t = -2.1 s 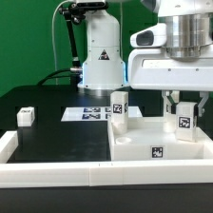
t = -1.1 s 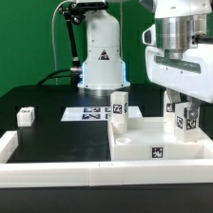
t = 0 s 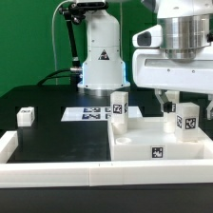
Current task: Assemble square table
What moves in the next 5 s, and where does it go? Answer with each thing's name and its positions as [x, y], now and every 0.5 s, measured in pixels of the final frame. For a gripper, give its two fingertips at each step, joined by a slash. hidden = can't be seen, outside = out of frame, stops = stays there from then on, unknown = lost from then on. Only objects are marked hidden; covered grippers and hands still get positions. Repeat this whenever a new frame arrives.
gripper: [170, 112]/[205, 116] [171, 114]/[209, 114] [171, 116]/[207, 112] [178, 115]/[195, 114] [179, 115]/[195, 115] [183, 114]/[196, 117] [186, 113]/[194, 117] [179, 111]/[204, 118] [173, 113]/[209, 115] [173, 115]/[210, 113] [173, 117]/[204, 112]

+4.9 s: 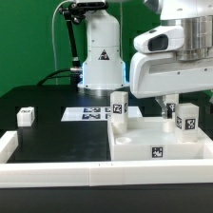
white table leg: [187, 123] [186, 123] [186, 123] [186, 123] [187, 123] [187, 123] [187, 123] [187, 123] [187, 123] [185, 124] [182, 124]
gripper: [171, 117]/[206, 112] [178, 116]/[194, 114] [178, 115]/[194, 115] [181, 114]/[195, 117] [184, 113]/[192, 118] [179, 112]/[199, 119] [173, 114]/[208, 117] [170, 116]/[208, 114] [168, 118]/[203, 113] [177, 117]/[193, 115] [174, 116]/[190, 116]

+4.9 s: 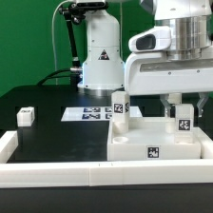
white table leg: [184, 124] [172, 124] stops
white square tabletop: [152, 140] [144, 136] stops
gripper: [175, 116]/[192, 115] [165, 116]/[180, 117] [158, 113]/[190, 116] [145, 100]/[182, 100] [139, 97]/[175, 98] [116, 94]/[151, 92] [75, 98]/[109, 96] [70, 99]/[105, 97] [37, 102]/[69, 101] [17, 104]/[47, 103] outside/[29, 104]

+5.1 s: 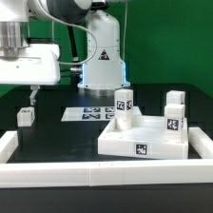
gripper: outside/[26, 105] outside/[21, 105] outside/[27, 105] [5, 109]/[34, 106] [10, 114]/[39, 112] [13, 105]/[39, 101] [15, 106]/[42, 104] [11, 110]/[37, 108] [9, 112]/[36, 110] [11, 115]/[38, 113] [20, 115]/[33, 114]

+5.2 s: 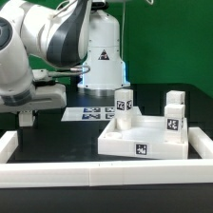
white table leg: [27, 116] [31, 108] [30, 101] [31, 98] [36, 94] [39, 91] [48, 93] [58, 90] [64, 86] [80, 85] [109, 94]
gripper: [21, 115]/[32, 114] [24, 107]/[36, 106] [25, 93]/[38, 92] [24, 98]/[37, 96] [31, 93]/[45, 92] [29, 90]/[43, 90] [43, 92]/[57, 92] [73, 87]/[88, 86] [68, 85]/[84, 84] [73, 82]/[89, 82] [101, 91]/[117, 91]

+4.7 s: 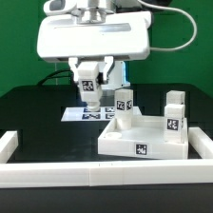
white table leg: [90, 86] [103, 95] [99, 99] [109, 105] [114, 108] [112, 109] [111, 110] [114, 114] [114, 116] [116, 116] [116, 116]
gripper: [84, 84]/[100, 83] [100, 92]/[117, 92] [95, 97]/[110, 98] [103, 105]/[118, 105] [108, 106]/[123, 107] [106, 107]/[121, 107] [104, 108]/[119, 109] [108, 113]/[123, 113] [107, 115]/[122, 116] [99, 115]/[131, 117] [96, 109]/[129, 110]

